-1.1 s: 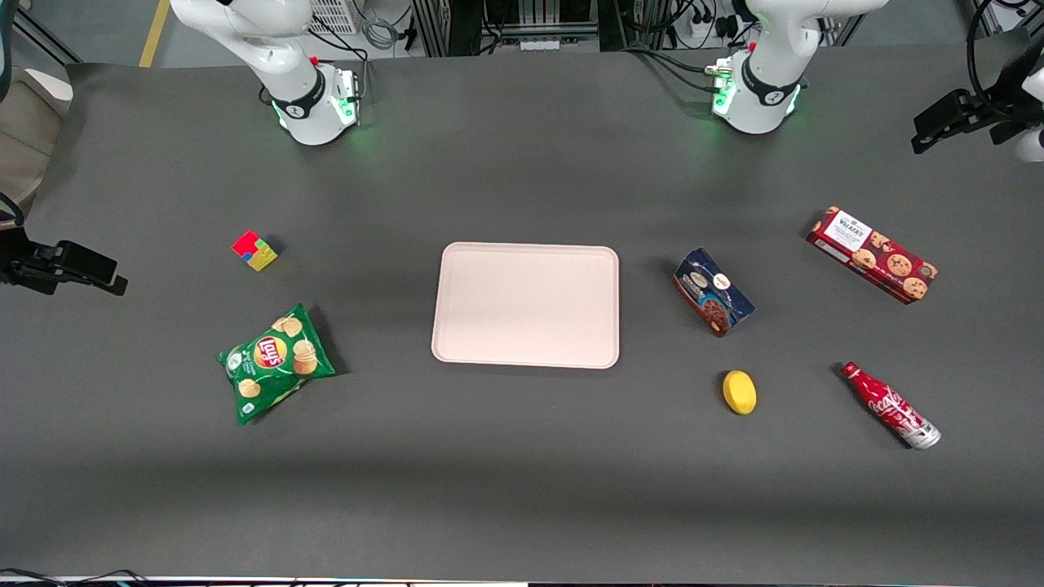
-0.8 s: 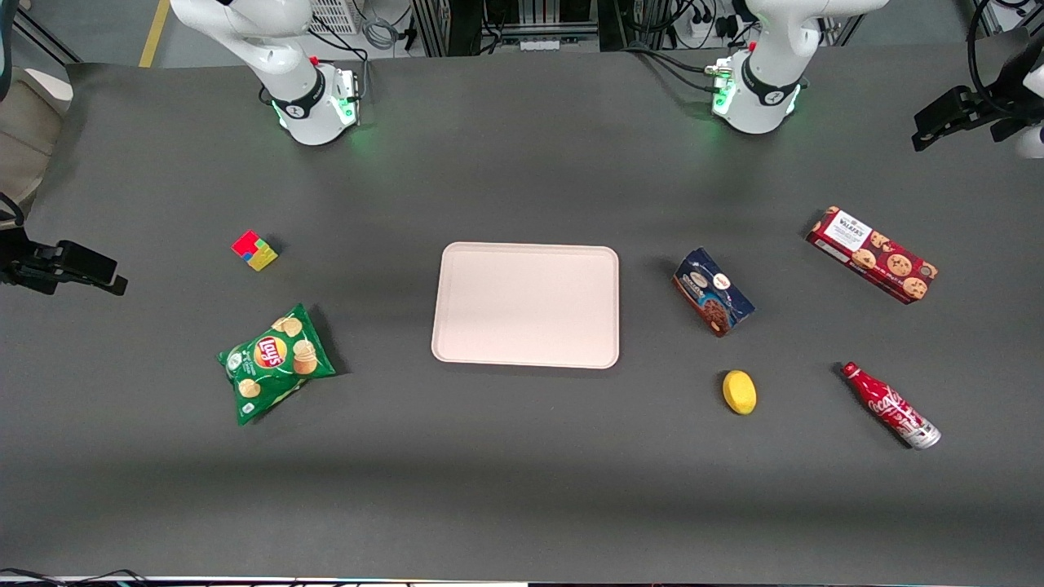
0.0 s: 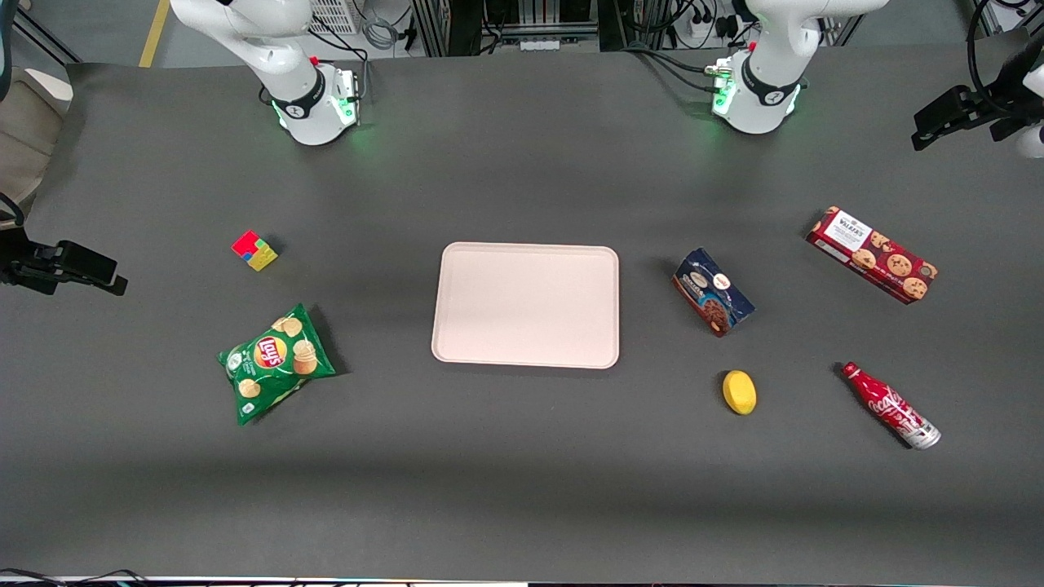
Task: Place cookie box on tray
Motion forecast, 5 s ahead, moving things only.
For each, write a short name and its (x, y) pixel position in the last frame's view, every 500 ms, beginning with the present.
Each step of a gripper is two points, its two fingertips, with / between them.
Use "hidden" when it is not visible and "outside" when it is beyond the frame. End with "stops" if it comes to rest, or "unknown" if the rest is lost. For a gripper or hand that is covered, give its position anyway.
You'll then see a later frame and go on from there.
blue cookie box: (713, 292) (713, 292) (713, 292) (713, 292) (713, 292) (713, 292) (717, 292) (703, 261) (662, 227) hidden (600, 303)
right gripper: (915, 145)/(917, 117) (882, 113)/(884, 86) (762, 179)/(767, 161) (717, 280)/(726, 262) (704, 301)/(718, 286) (704, 299)/(718, 287) (710, 300)/(723, 287) (698, 271)/(713, 258) (629, 254)/(648, 248) (588, 290)/(609, 291) (588, 304)/(612, 306)

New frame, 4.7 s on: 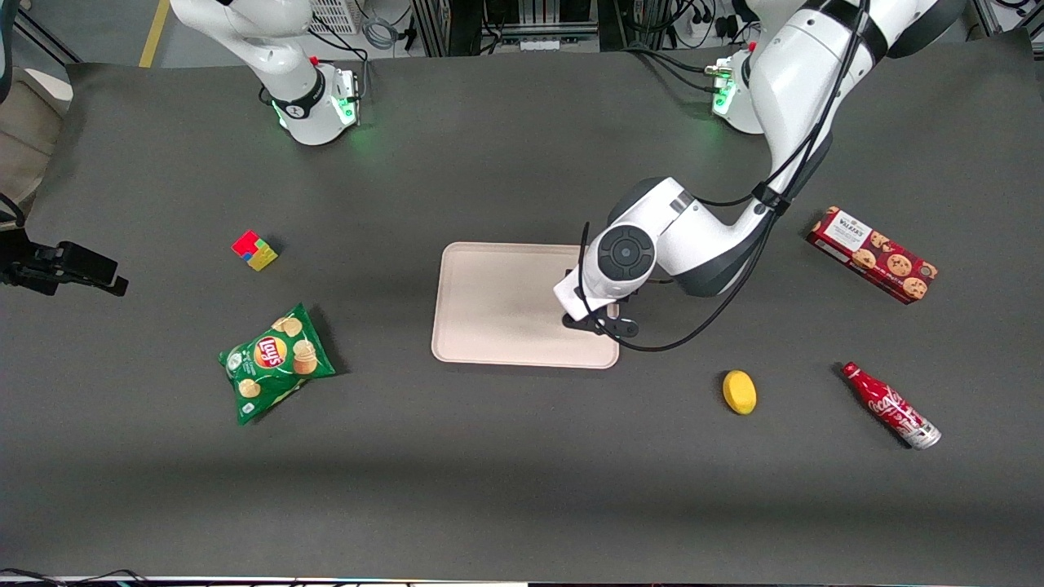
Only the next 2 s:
right gripper: (587, 300)/(608, 302) (589, 307)/(615, 308) (601, 295)/(629, 298) (671, 234)/(681, 221) (844, 143)/(845, 113)

